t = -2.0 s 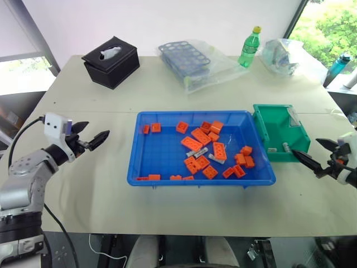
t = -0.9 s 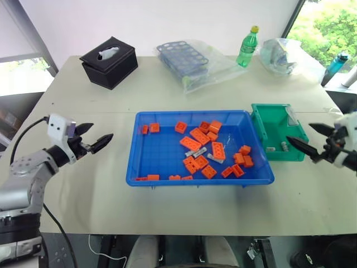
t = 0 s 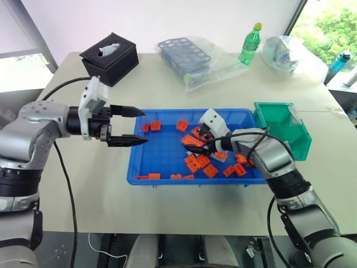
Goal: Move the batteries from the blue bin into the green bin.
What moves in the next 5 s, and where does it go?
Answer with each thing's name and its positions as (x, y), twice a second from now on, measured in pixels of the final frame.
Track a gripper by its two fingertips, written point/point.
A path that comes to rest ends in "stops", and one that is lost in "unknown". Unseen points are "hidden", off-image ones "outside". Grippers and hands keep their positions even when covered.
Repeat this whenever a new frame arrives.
grey battery: (193, 151) (193, 151) (193, 151) (193, 151) (193, 151) (193, 151) (193, 151) (190, 147) (184, 140) hidden hidden
grey battery: (201, 151) (201, 151) (201, 151) (201, 151) (201, 151) (201, 151) (202, 151) hidden (209, 150) stops
long orange brick: (192, 142) (191, 141) (168, 131) (166, 137) stops
square orange brick: (202, 161) (202, 161) (202, 161) (202, 161) (202, 161) (202, 161) (203, 162) (207, 165) stops
left gripper: (146, 114)/(149, 140) (153, 117)/(155, 143) (154, 114)/(157, 141) (156, 116)/(158, 142) (159, 117)/(161, 145) (159, 119)/(162, 145) (158, 119)/(163, 144) (158, 116)/(163, 141) stops
right gripper: (196, 132)/(184, 146) (193, 136)/(185, 145) (170, 128)/(164, 136) (178, 129)/(169, 142) (194, 134)/(184, 146) (200, 138)/(188, 150) (198, 142)/(192, 155) (186, 141)/(187, 151) (189, 133)/(186, 140) (205, 125)/(198, 133) (221, 117)/(209, 126)

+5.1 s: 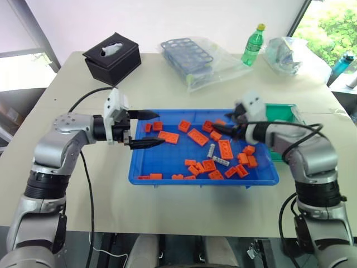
grey battery: (211, 151) (209, 150) (209, 150) (208, 149) (205, 151) (207, 157) (207, 157) (209, 153) (231, 134) (274, 140) (278, 141)
grey battery: (221, 161) (220, 161) (220, 161) hidden (224, 161) (233, 160) hidden hidden (234, 160) stops
long orange brick: (225, 149) (224, 149) (224, 149) (224, 149) hidden (228, 142) stops
right gripper: (224, 115)/(211, 125) (209, 145)/(197, 155) (213, 138)/(200, 147) (212, 145)/(200, 153) (206, 143)/(200, 151) (208, 141)/(202, 150) (212, 143)/(199, 151) (212, 146)/(203, 154) (229, 129)/(227, 133) (286, 118)/(268, 122) (258, 136)/(242, 144)

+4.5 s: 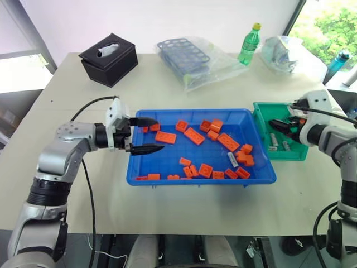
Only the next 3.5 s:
grey battery: (274, 140) (278, 141) (282, 141) stops
grey battery: (233, 160) (233, 159) (233, 159) (228, 160) (223, 160) (243, 136) (276, 115) (276, 135)
left gripper: (158, 122)/(165, 147) (159, 121)/(166, 146) (160, 120)/(166, 146) (160, 119)/(167, 144) (159, 119)/(166, 143) (157, 118)/(164, 143) (154, 116)/(161, 140) (151, 113)/(158, 137)
right gripper: (286, 118)/(268, 122) (258, 136)/(242, 144) (235, 150)/(221, 162) (232, 152)/(220, 165) (224, 154)/(216, 162) (243, 132)/(239, 136) (281, 101)/(270, 106) (289, 104)/(268, 114)

